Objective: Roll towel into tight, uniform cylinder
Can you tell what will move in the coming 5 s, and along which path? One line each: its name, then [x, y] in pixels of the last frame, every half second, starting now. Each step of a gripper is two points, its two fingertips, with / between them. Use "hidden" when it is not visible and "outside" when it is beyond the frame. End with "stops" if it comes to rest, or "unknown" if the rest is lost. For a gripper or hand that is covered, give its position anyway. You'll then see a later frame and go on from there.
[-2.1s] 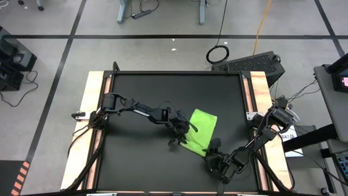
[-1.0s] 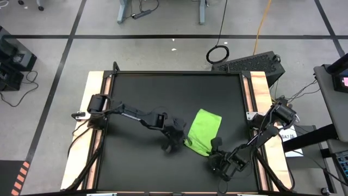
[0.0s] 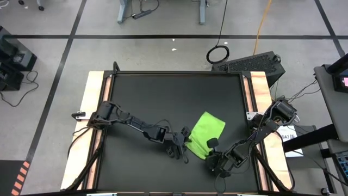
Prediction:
lime green towel: [204, 136] [206, 136] [202, 133] [194, 131] [187, 135] [186, 134] [185, 134] [185, 133] [185, 131] stops
left gripper: [191, 140]/[191, 142] [189, 142]/[188, 144] [186, 142]/[184, 144] [183, 144]/[182, 146] [180, 148]/[179, 150] [180, 146]/[178, 148] [179, 145]/[178, 146] [179, 143]/[178, 145] stops
right gripper: [205, 156]/[206, 158] [207, 154]/[207, 159] [214, 144]/[212, 159] [204, 139]/[203, 152] [197, 139]/[197, 146] [197, 143]/[197, 148] [197, 146]/[197, 150] [196, 148]/[196, 151] [197, 146]/[197, 149] stops

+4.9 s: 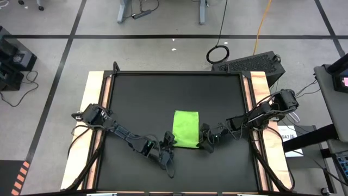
lime green towel: [185, 130] [185, 130] [186, 129] [188, 129] [191, 131] [192, 135] [192, 136] [192, 135] [192, 135] [190, 136] [188, 136]
right gripper: [196, 145]/[197, 146] [196, 145]/[197, 146] [196, 145]/[197, 146] [196, 145]/[197, 146] [200, 145]/[201, 149] [204, 144]/[205, 157] [210, 147]/[211, 159] [205, 150]/[205, 159] [196, 150]/[199, 158] [196, 148]/[198, 156] [197, 149]/[198, 155]

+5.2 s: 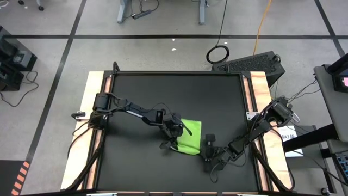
lime green towel: [188, 136] [192, 140] [195, 139] [197, 139] [197, 139] [198, 139] [198, 137] [194, 129] [183, 122] [177, 126] [176, 128]
left gripper: [178, 148]/[176, 150] [178, 149]/[177, 151] [184, 143]/[176, 150] [185, 145]/[180, 151] [185, 141]/[182, 147] [186, 142]/[184, 145] [185, 141]/[184, 142] [181, 135]/[180, 137] [174, 129]/[173, 131] [171, 135]/[170, 137] [171, 137]/[170, 138]
right gripper: [198, 149]/[198, 154] [201, 154]/[201, 157] [204, 152]/[204, 156] [206, 152]/[204, 156] [207, 151]/[205, 155] [207, 151]/[205, 155] [209, 150]/[205, 157] [211, 149]/[207, 159] [208, 148]/[208, 157] [198, 142]/[198, 151] [190, 137]/[191, 148]

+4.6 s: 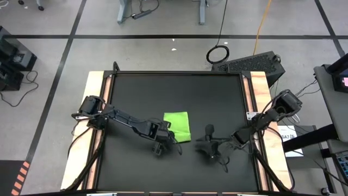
lime green towel: [177, 127] [176, 128] [176, 128] [175, 128] [175, 128] [176, 130] [177, 132] [177, 132] [178, 133] [179, 133] [181, 134]
left gripper: [171, 137]/[170, 138] [171, 137]/[170, 138] [171, 137]/[170, 138] [171, 137]/[170, 139] [171, 137]/[170, 140] [169, 135]/[168, 140] [167, 133]/[167, 141] [170, 140]/[169, 146] [170, 140]/[169, 146] [171, 140]/[171, 143] [173, 141]/[172, 143]
right gripper: [196, 140]/[196, 150] [189, 137]/[190, 147] [185, 134]/[187, 144] [185, 133]/[187, 140] [186, 133]/[188, 138] [188, 135]/[188, 139] [189, 136]/[188, 140] [189, 136]/[188, 140] [189, 136]/[188, 140] [189, 136]/[188, 140] [193, 138]/[196, 145]

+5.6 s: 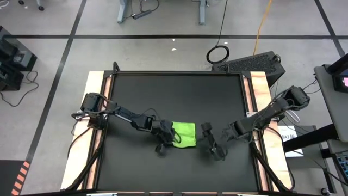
right gripper: [198, 139]/[204, 150] [191, 138]/[196, 148] [191, 132]/[193, 142] [190, 130]/[191, 137] [191, 131]/[192, 136] [192, 133]/[193, 137] [194, 135]/[194, 139] [194, 135]/[194, 139] [194, 135]/[194, 140] [196, 134]/[197, 141] [199, 134]/[201, 144]

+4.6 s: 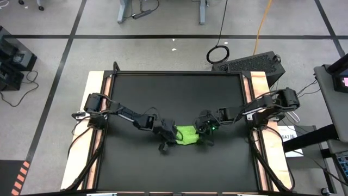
lime green towel: [186, 135] [184, 137] [183, 134] [180, 134] [179, 135] [180, 137] [181, 138] [180, 138] stops
left gripper: [178, 139]/[177, 140] [175, 138]/[173, 139] [175, 138]/[173, 139] [173, 139]/[172, 140] [173, 138]/[172, 139] [173, 136]/[171, 138] [173, 135]/[171, 137] [172, 135]/[169, 137] [170, 134]/[163, 138] [170, 133]/[163, 140] [167, 130]/[163, 139]
right gripper: [197, 134]/[198, 142] [199, 134]/[202, 145] [193, 136]/[196, 144] [191, 132]/[193, 139] [191, 133]/[192, 138] [193, 136]/[193, 141] [194, 137]/[193, 142] [195, 136]/[194, 142] [196, 134]/[199, 143] [193, 138]/[200, 144] [200, 134]/[207, 142]

